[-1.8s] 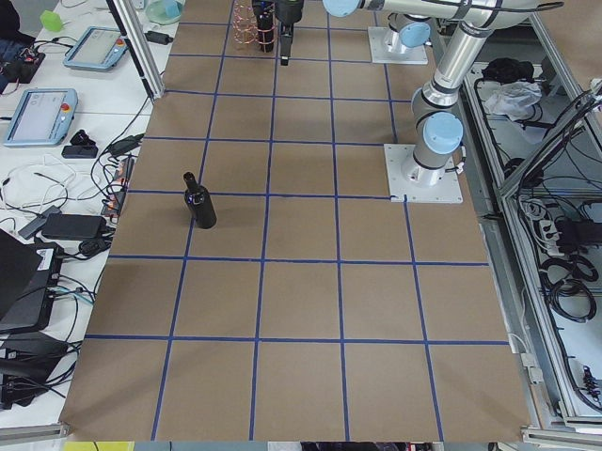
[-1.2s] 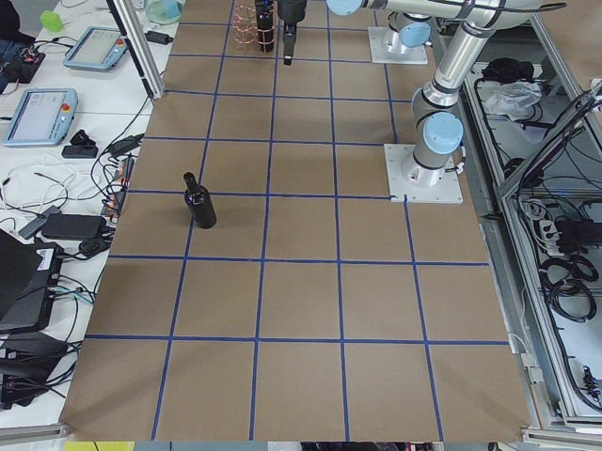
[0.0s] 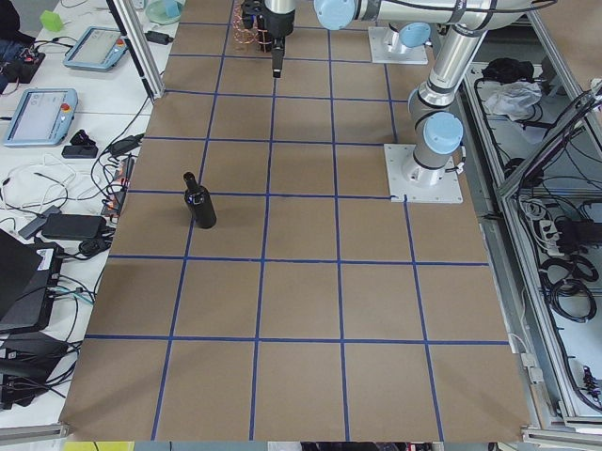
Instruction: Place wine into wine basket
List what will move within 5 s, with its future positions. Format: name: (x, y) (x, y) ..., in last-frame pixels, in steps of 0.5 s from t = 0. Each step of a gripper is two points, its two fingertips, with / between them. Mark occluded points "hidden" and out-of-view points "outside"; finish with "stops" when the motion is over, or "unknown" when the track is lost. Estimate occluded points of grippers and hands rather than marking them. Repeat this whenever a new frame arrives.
robot's left gripper: (275, 78)/(276, 59) (239, 107)/(243, 85) (214, 148)/(220, 123) (194, 180)/(201, 155) (187, 191)/(194, 166) (183, 196)/(189, 172) (184, 196)/(189, 176) (186, 194)/(189, 179) (188, 190)/(190, 182) (194, 178)/(195, 178) (191, 179)/(191, 178)

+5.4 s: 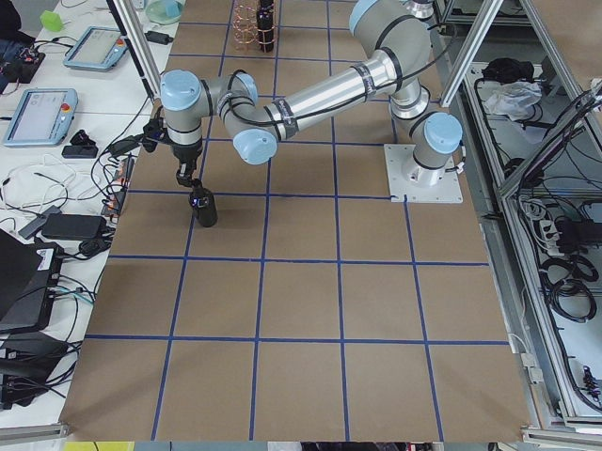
dark wine bottle: (202, 204) (202, 204) (201, 203) (200, 203) (200, 203) (200, 203) (203, 196) (210, 177) (221, 149) (242, 126) (267, 105)
robot's left gripper: (189, 185)/(193, 169) (188, 187)/(195, 162) (188, 188)/(195, 163) (189, 190)/(195, 169) (191, 191)/(195, 175) (192, 189)/(194, 180) (194, 186)/(196, 177) (202, 158)/(204, 149) (223, 117)/(224, 109) (252, 82)/(252, 75) (274, 75)/(274, 69)

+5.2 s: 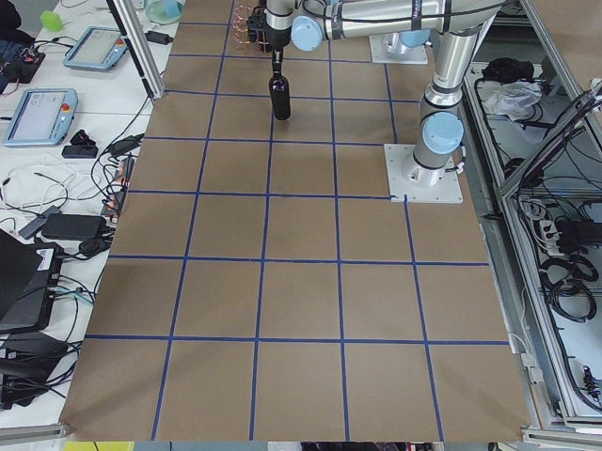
robot's left gripper: (277, 76)/(277, 70) (276, 80)/(276, 73) (276, 80)/(276, 74) (275, 77)/(274, 60) (261, 76)/(259, 57) (246, 107)/(246, 86) (244, 127)/(244, 105) (244, 131)/(244, 109) stops
robot's right gripper: outside outside outside outside outside outside (294, 4)/outside (298, 42)/(300, 27) (291, 64)/(294, 49) (279, 72)/(284, 57) (275, 79)/(280, 65)

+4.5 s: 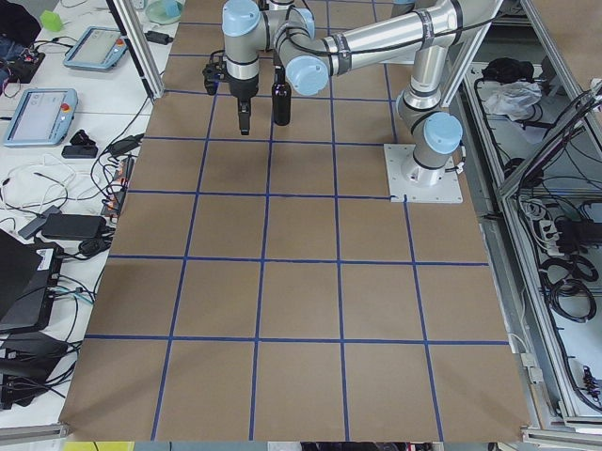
robot's right gripper: (279, 72)/(283, 58) (275, 79)/(280, 66) (277, 80)/(282, 68) (279, 81)/(284, 70) (282, 82)/(285, 74) (283, 82)/(285, 76) (283, 80)/(285, 76) (284, 79)/(286, 75) (282, 84)/(287, 74) stops

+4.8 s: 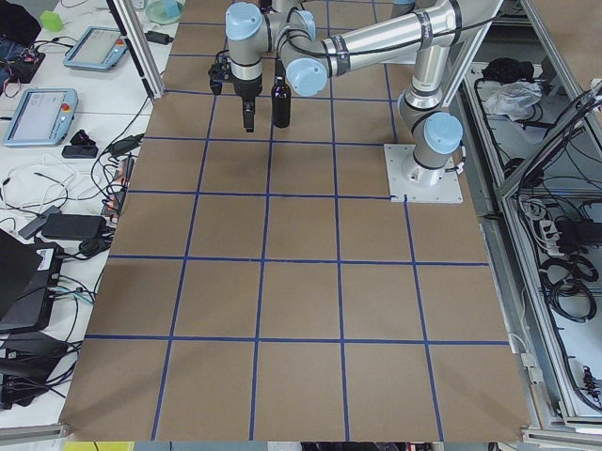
robot's left gripper: (250, 131)/(251, 109) (250, 132)/(251, 109) (250, 132)/(251, 109) (251, 132)/(251, 110) (251, 132)/(251, 110) (251, 125)/(253, 103) (260, 94)/(261, 74) (273, 82)/(275, 62) (277, 82)/(279, 62) stops
robot's right gripper: (280, 84)/(284, 73) (280, 83)/(283, 76) (280, 82)/(282, 77) (281, 79)/(282, 74) (285, 64)/(286, 59) (291, 12)/(292, 7) outside outside outside outside outside

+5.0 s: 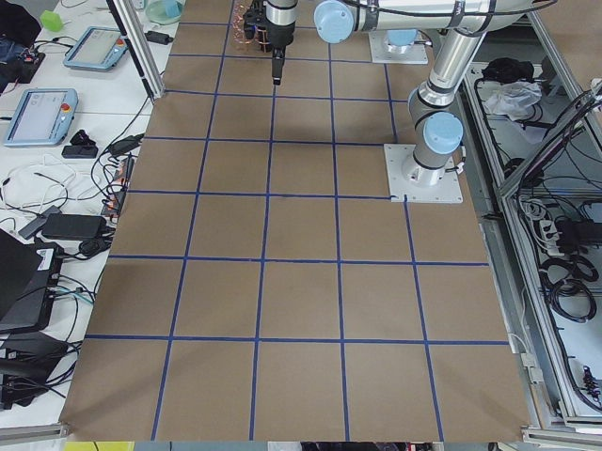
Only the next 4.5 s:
robot's left gripper: (277, 84)/(279, 64) (278, 85)/(280, 65) (278, 86)/(280, 67) (277, 88)/(279, 68) (276, 88)/(278, 69) (276, 90)/(278, 70) (277, 90)/(279, 71) (277, 92)/(279, 73) stops

